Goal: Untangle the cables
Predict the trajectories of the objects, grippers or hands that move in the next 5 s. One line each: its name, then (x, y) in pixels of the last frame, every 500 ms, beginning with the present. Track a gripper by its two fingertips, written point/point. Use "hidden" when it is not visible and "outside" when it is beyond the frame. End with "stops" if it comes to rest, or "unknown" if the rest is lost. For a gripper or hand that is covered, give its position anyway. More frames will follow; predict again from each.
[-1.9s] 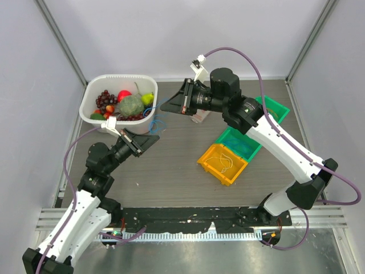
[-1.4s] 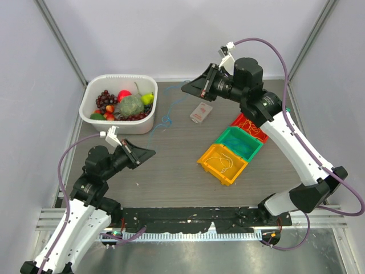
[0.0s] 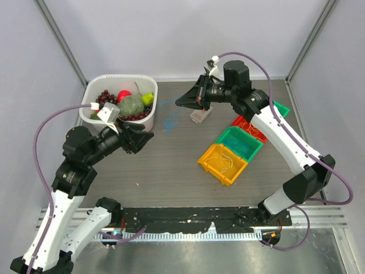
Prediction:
blue cable: (171, 119) (164, 116) (162, 119) (160, 119) (160, 120) (160, 127) (166, 139) (171, 145) (173, 148) (172, 152) (173, 154)
robot's left gripper: (145, 126)/(154, 132) (148, 123)/(155, 132) (150, 122)/(157, 133) (152, 122)/(157, 131) (154, 124)/(157, 129) (155, 131)/(155, 132) (163, 145)/(163, 145) (171, 147)/(171, 147) (170, 150)/(171, 150) (170, 153)/(170, 152) (170, 157)/(170, 156)
robot's right gripper: (177, 103)/(177, 103) (173, 102)/(173, 103) (170, 103)/(170, 103) (168, 104)/(168, 104) (165, 106)/(165, 106) (165, 103)/(169, 109) (177, 134)/(183, 129) (177, 151)/(180, 143) (180, 143)/(185, 134) (178, 151)/(180, 142) (171, 142)/(173, 135)

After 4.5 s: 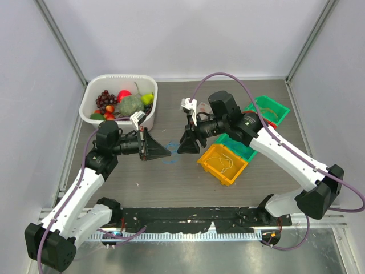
blue cable: (172, 152) (173, 154) (174, 156) (174, 157) (174, 156) (173, 156) (172, 155) (169, 152) (165, 151) (161, 150) (160, 149)
robot's left gripper: (170, 153)/(170, 153) (170, 157)/(170, 157) (170, 156)/(170, 156) (171, 155)/(171, 154) (171, 155)/(171, 155) (171, 156)/(171, 156) (169, 158)/(169, 157) (157, 150)/(157, 150) stops
robot's right gripper: (178, 151)/(180, 142) (170, 142)/(172, 135) (168, 146)/(169, 142) (168, 148)/(169, 146) (167, 148)/(168, 146) (167, 147)/(167, 147) (175, 140)/(175, 140) (190, 131)/(192, 131) (169, 131)/(174, 128) (164, 139)/(169, 136) (160, 136)/(165, 134)

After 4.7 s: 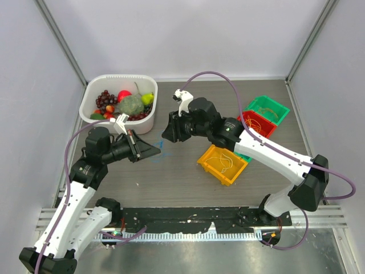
blue cable: (160, 150) (160, 149) (160, 149) (160, 149) (167, 159) (179, 158) (174, 160) (195, 142) (232, 122) (241, 144) (241, 146)
robot's left gripper: (159, 150)/(160, 150) (160, 150)/(160, 150) (152, 149)/(152, 149) (143, 153)/(143, 153) (165, 149)/(165, 149) (173, 150)/(173, 150) (172, 152)/(172, 152) (159, 146)/(167, 141) (149, 144)/(160, 141) (151, 145)/(162, 142) (153, 145)/(164, 141)
robot's right gripper: (163, 136)/(168, 133) (159, 138)/(164, 136) (156, 120)/(165, 120) (210, 82)/(218, 85) (172, 132)/(177, 124) (169, 150)/(170, 144) (173, 158)/(173, 155) (191, 131)/(192, 131) (229, 111)/(229, 111) (237, 136)/(237, 136) (238, 124)/(250, 125)

